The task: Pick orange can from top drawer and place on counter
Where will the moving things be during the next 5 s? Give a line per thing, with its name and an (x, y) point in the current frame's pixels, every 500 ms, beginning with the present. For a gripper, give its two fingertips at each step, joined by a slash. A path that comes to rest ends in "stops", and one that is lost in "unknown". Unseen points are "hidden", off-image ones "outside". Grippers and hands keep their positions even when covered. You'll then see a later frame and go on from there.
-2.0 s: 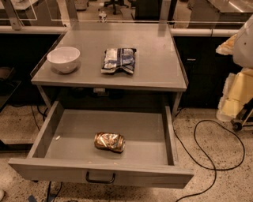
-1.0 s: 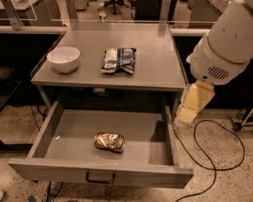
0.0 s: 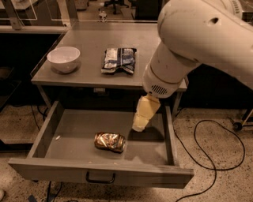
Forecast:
robot gripper with yellow fingers: (138, 129)/(147, 76) (137, 130)/(146, 79) (131, 133)/(139, 86) (119, 143)/(126, 101) (111, 147)/(119, 108) (106, 148)/(114, 110) (102, 148)/(110, 112) (100, 150)/(109, 116) (101, 155)/(111, 123) (102, 159)/(112, 128) (104, 154)/(112, 132)

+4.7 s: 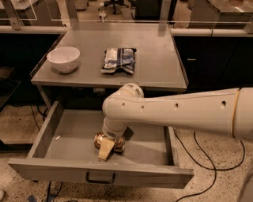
orange can: (109, 142) (110, 141) (110, 141) (111, 140) (114, 136) (122, 131) (124, 128) (136, 111) (141, 99) (147, 84) (150, 72)
robot gripper with yellow fingers: (102, 159)/(112, 128) (105, 151)/(111, 134) (106, 149)/(111, 136) (108, 147)/(112, 135) (111, 144)/(116, 130) (118, 139)/(123, 125) (120, 137)/(125, 122) (132, 119)/(137, 104) (137, 108)/(142, 92) (142, 92)/(148, 76) (144, 79)/(151, 65)

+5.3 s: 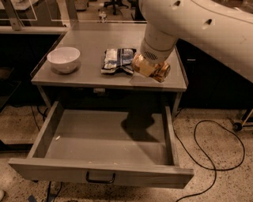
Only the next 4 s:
orange can: (151, 68) (153, 58) (157, 55) (166, 59) (169, 61) (161, 64) (155, 65) (154, 66) (153, 67)
robot gripper with yellow fingers: (145, 75)/(152, 61) (147, 65)/(155, 52) (151, 61)/(158, 49) (159, 64)/(167, 53) (163, 65)/(171, 55) (155, 68)/(163, 58) (149, 70)/(157, 59) (149, 70)/(157, 58) (147, 72)/(158, 57)

